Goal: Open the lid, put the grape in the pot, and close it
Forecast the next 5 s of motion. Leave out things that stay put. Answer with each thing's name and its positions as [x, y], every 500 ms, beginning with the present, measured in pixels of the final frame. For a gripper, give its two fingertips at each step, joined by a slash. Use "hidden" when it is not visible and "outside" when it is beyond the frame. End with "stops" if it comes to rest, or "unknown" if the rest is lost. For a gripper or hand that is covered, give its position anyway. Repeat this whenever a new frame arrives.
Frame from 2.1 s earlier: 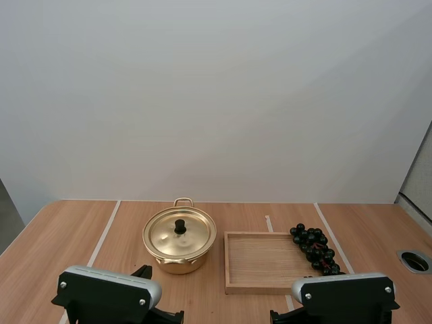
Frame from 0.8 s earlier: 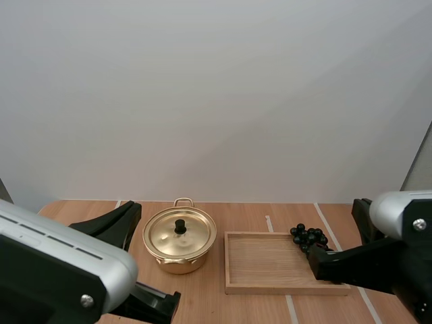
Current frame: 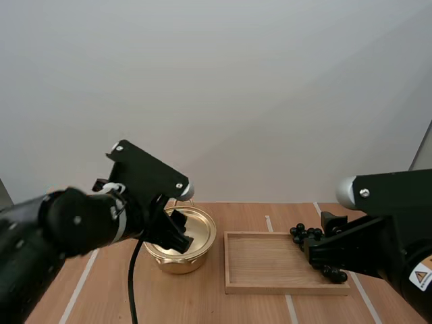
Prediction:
gold lid with black knob: [180, 233] [180, 233] [179, 233] [179, 220] [173, 156] [164, 104] [146, 59] [91, 6] [56, 3] [65, 5] [80, 7]
bunch of dark grapes: [318, 252] [318, 252] [318, 252] [318, 252] [318, 252] [319, 251] [310, 236] [255, 187] [194, 212] [174, 238] [173, 238]
left gripper: [182, 216]/[188, 246] [195, 202]/[198, 218] [193, 213]/[198, 226] [190, 207]/[198, 217] [185, 147]/[194, 169] [177, 94]/[185, 132] [161, 46]/[168, 88] [123, 0]/[128, 3] outside outside [109, 0]/[117, 4]
right gripper: [307, 250]/[325, 217] [307, 252]/[325, 219] [305, 252]/[322, 222] [290, 234]/[304, 216] [284, 240]/[294, 225] [284, 248]/[296, 234] [275, 243]/[289, 228] [220, 208]/[235, 188] [171, 225]/[182, 204] [194, 217]/[206, 192] [226, 207]/[243, 180]

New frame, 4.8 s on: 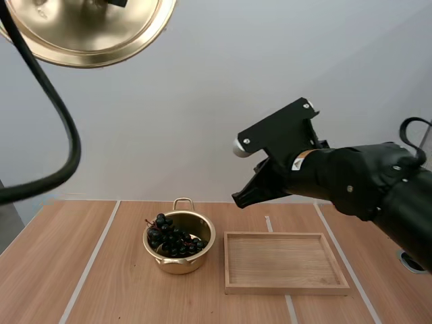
gold lid with black knob: [82, 7] [76, 7] [67, 7] [51, 7] [37, 7] stops
left gripper: [111, 0]/[120, 2] [104, 0]/[112, 7] [92, 0]/[98, 9] [71, 0]/[77, 7] [53, 0]/[58, 5] stops
right gripper: [236, 200]/[257, 170] [212, 217]/[222, 195] [189, 227]/[193, 210] [167, 227]/[173, 212] [148, 227]/[156, 214] [143, 239]/[157, 218] [164, 234]/[173, 222] [168, 224]/[177, 215] [155, 230]/[167, 219] [151, 243]/[163, 230] [151, 246]/[164, 233]

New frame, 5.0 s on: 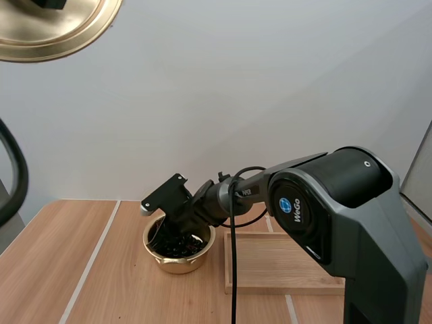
gold lid with black knob: [37, 7] [37, 7] [37, 7] [37, 7] [38, 7] [39, 7] [39, 7] [39, 7] [48, 8] [122, 87] [171, 172]
bunch of dark grapes: [175, 241] [175, 240] [176, 240] [184, 239] [190, 237] [193, 235] stops
gold pot with handles: [180, 241] [180, 241] [181, 241] [186, 240] [193, 239] stops
left gripper: [53, 0]/[58, 4] [53, 0]/[58, 4] [53, 0]/[58, 4] [53, 0]/[58, 4] [54, 0]/[60, 5] [56, 0]/[61, 5] [56, 0]/[61, 5] [56, 0]/[61, 5] [72, 0]/[78, 11] [140, 74]/[149, 90] [180, 160]/[187, 173]
right gripper: [151, 246]/[164, 233] [150, 244]/[163, 229] [146, 238]/[161, 212] [152, 254]/[167, 228] [155, 246]/[170, 221] [164, 230]/[177, 213] [173, 233]/[183, 221] [170, 230]/[181, 218] [180, 214]/[190, 203] [241, 207]/[255, 190] [266, 213]/[286, 188]

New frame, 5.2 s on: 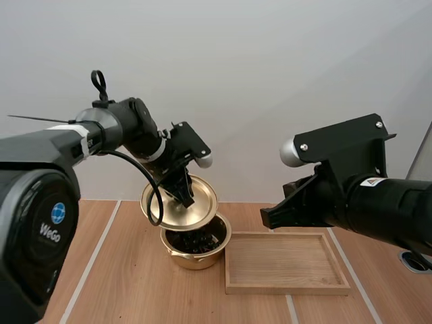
gold lid with black knob: [179, 202] [186, 212] [193, 223] [196, 228] stops
left gripper: [185, 193]/[190, 203] [190, 203]/[194, 214] [195, 214]/[199, 224] [201, 209]/[206, 225] [189, 155]/[193, 190] [157, 154]/[177, 214] [121, 168]/[162, 253] [125, 211]/[167, 280] [135, 254]/[173, 303] [136, 266]/[173, 309] [136, 265]/[173, 309]
right gripper: [264, 218]/[286, 190] [264, 221]/[287, 191] [264, 224]/[289, 192] [263, 224]/[289, 191] [265, 206]/[297, 162] [268, 224]/[303, 163] [272, 250]/[307, 173] [270, 278]/[306, 222] [263, 309]/[295, 264] [260, 319]/[291, 275] [260, 319]/[292, 277]

